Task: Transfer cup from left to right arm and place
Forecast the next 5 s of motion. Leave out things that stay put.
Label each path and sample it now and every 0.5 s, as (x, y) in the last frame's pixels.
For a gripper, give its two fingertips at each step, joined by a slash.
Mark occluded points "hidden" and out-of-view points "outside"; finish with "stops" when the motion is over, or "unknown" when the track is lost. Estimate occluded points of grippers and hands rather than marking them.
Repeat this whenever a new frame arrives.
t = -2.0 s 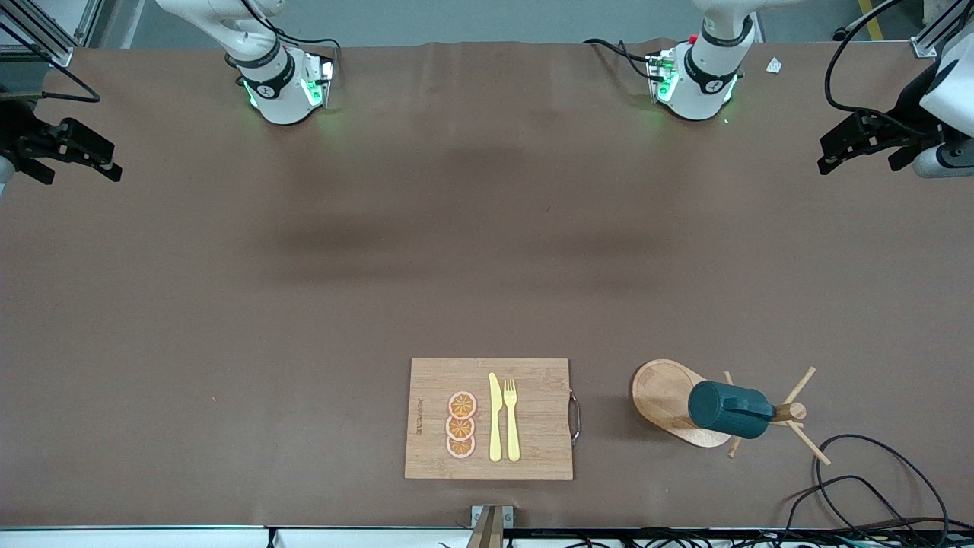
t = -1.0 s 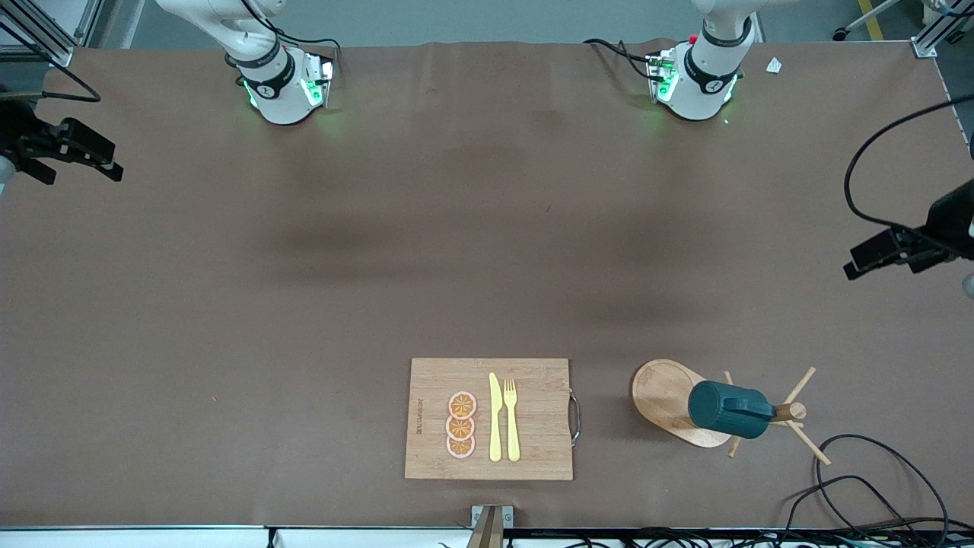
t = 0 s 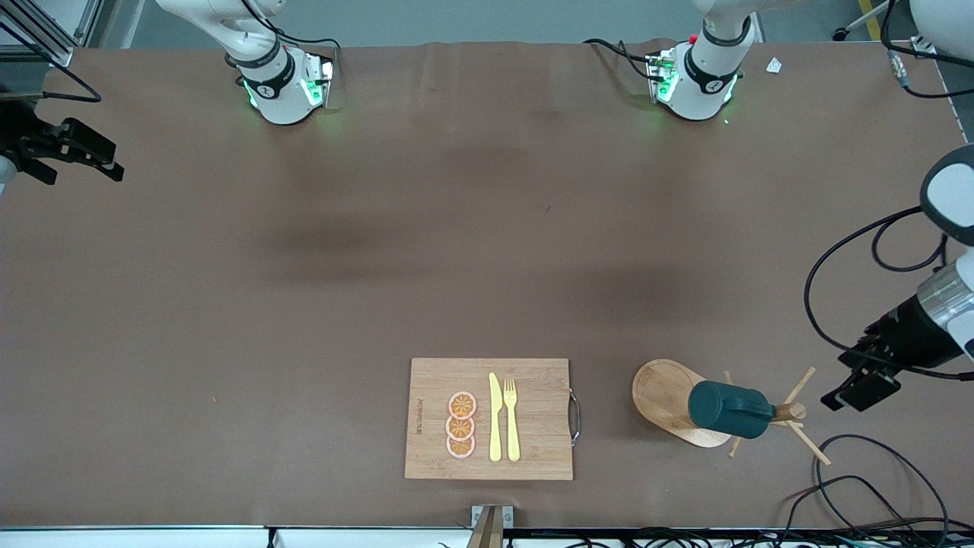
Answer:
dark teal cup: (729, 409) (729, 409) (729, 410) (729, 413) (729, 416) (728, 417) (693, 400) (648, 377) (598, 350) (524, 300) (502, 269)
robot's left gripper: (830, 403)/(845, 364) (806, 430)/(799, 380) (781, 431)/(770, 380) (763, 439)/(753, 389) (743, 446)/(732, 396) (737, 446)/(727, 397) (728, 443)/(719, 401) (704, 427)/(703, 384) (575, 365)/(599, 333) (491, 300)/(524, 277) (474, 269)/(504, 248)

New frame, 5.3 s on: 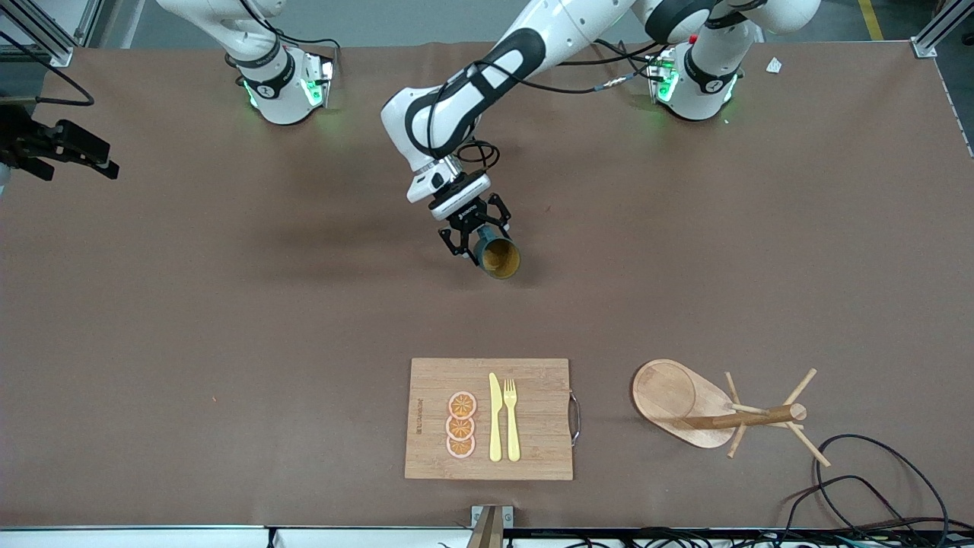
robot's left gripper: (478, 263)/(507, 243) (486, 280)/(515, 262) (478, 278)/(512, 257) (463, 245)/(496, 224) (450, 215)/(485, 190) (523, 229)/(563, 194) (604, 261)/(650, 225) (677, 271)/(728, 241) (798, 247)/(862, 234) (826, 196)/(892, 191) (791, 181)/(856, 180)
robot's right gripper: (54, 174)/(114, 173) (58, 173)/(118, 172) (59, 172)/(119, 171) (65, 174)/(124, 173) (112, 214)/(163, 211) (207, 249)/(253, 255) (339, 262)/(380, 275) (399, 260)/(438, 273) (424, 255)/(463, 268) (446, 254)/(485, 268) (456, 255)/(492, 269)

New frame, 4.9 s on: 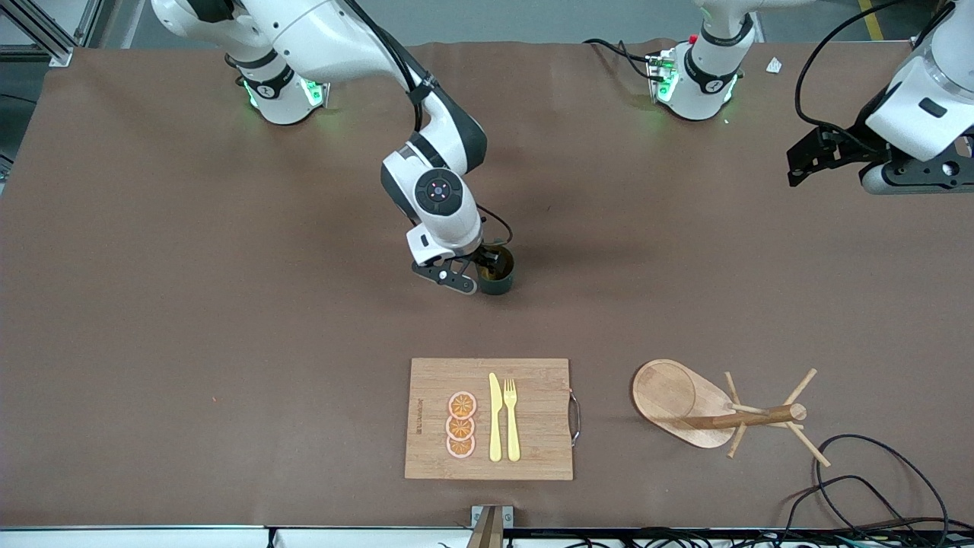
dark teal cup: (495, 269) (495, 269) (492, 269) (467, 269) (398, 265) (325, 260) (269, 257) (239, 260) (222, 267) stops
robot's left gripper: (793, 182)/(858, 181) (804, 180)/(870, 181) (811, 180)/(877, 181) stops
robot's right gripper: (453, 254)/(490, 268) (469, 253)/(494, 263) (480, 261)/(482, 261) (452, 260)/(453, 260) (383, 271)/(385, 270) (301, 255)/(303, 254) (248, 259)/(250, 258) (215, 272)/(216, 271) (204, 280)/(205, 278) (206, 282)/(207, 280) (203, 290)/(212, 278)

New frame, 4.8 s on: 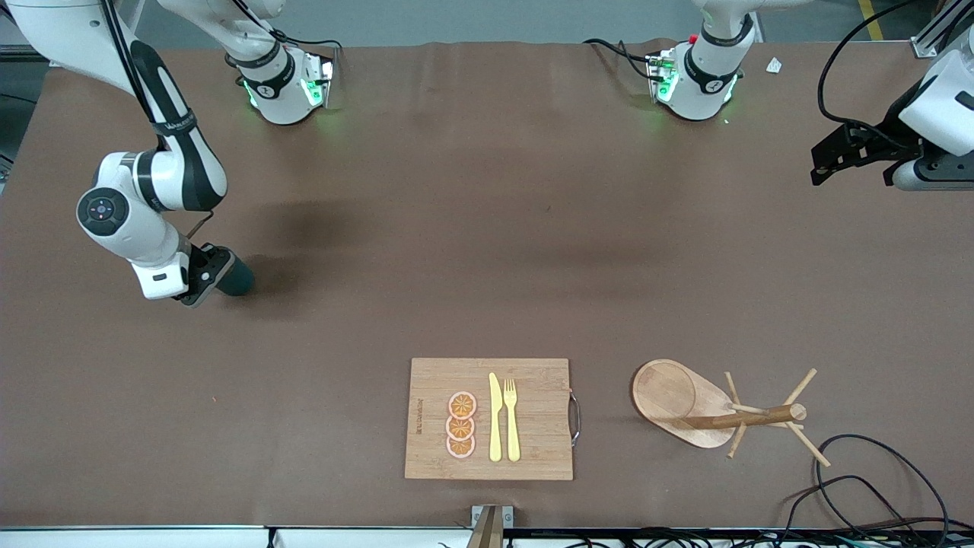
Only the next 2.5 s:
robot's right gripper: (207, 284)/(209, 282) (198, 294)/(214, 274) (173, 303)/(203, 269) (113, 264)/(162, 239) (105, 208)/(162, 201) (90, 184)/(147, 185)

